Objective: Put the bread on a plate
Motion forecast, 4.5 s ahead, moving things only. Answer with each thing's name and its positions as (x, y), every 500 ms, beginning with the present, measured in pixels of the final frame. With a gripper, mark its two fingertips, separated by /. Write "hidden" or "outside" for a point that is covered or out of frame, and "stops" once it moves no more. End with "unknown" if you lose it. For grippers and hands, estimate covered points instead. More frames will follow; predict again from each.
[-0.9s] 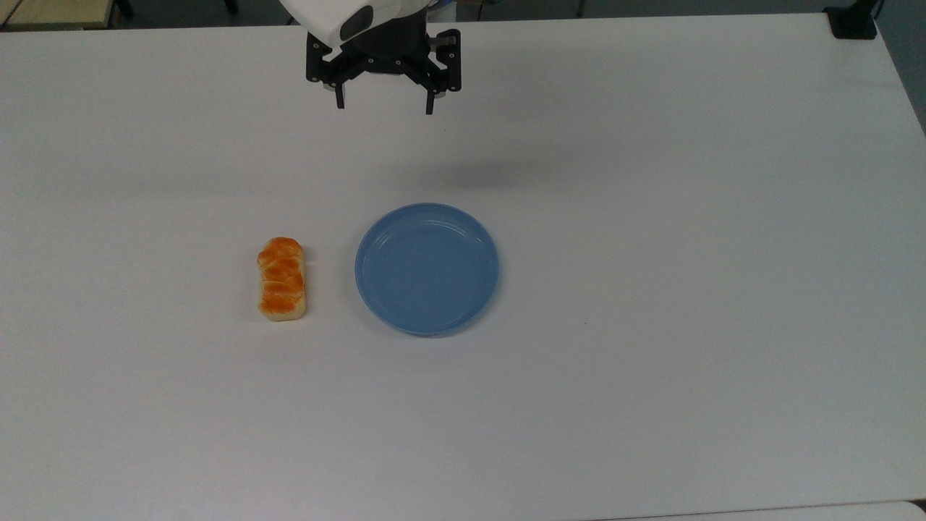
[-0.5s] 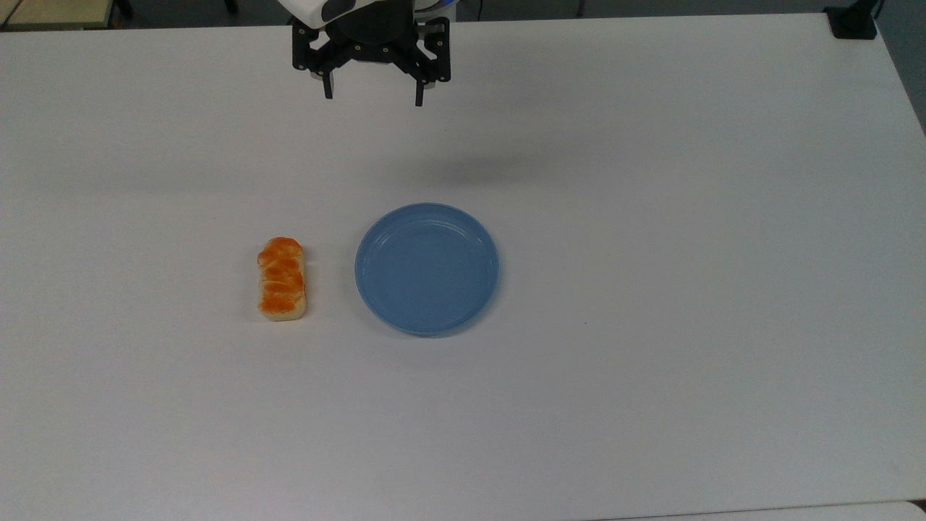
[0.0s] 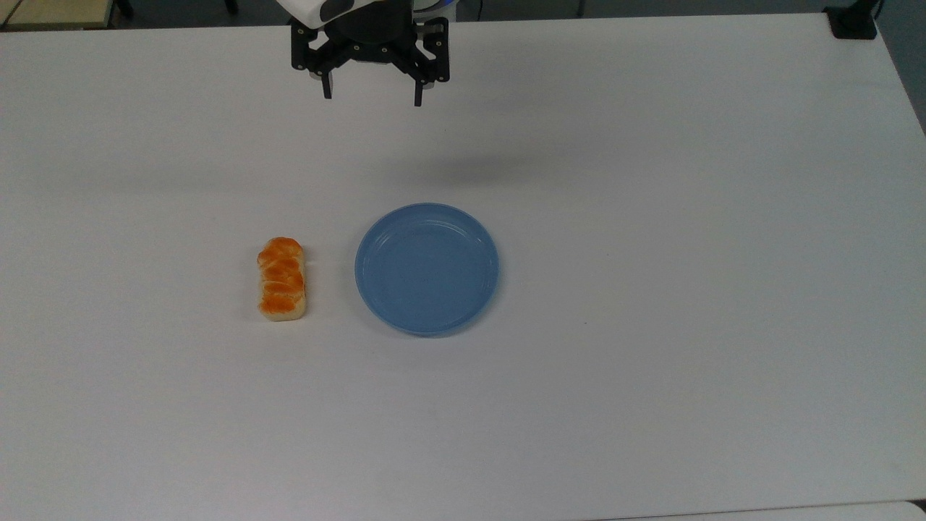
bread loaf: (282, 279) (282, 279) (282, 279) (282, 279) (280, 281) (321, 271) (396, 263) (432, 268) stops
gripper: (331, 91)/(412, 98) (291, 105)/(371, 111) (221, 192)/(294, 200) (239, 266)/(303, 273) (252, 273)/(298, 278) (273, 272)/(302, 274) (407, 255)/(437, 254) (405, 262)/(451, 262) (376, 196)/(448, 199) (319, 58)/(401, 69)

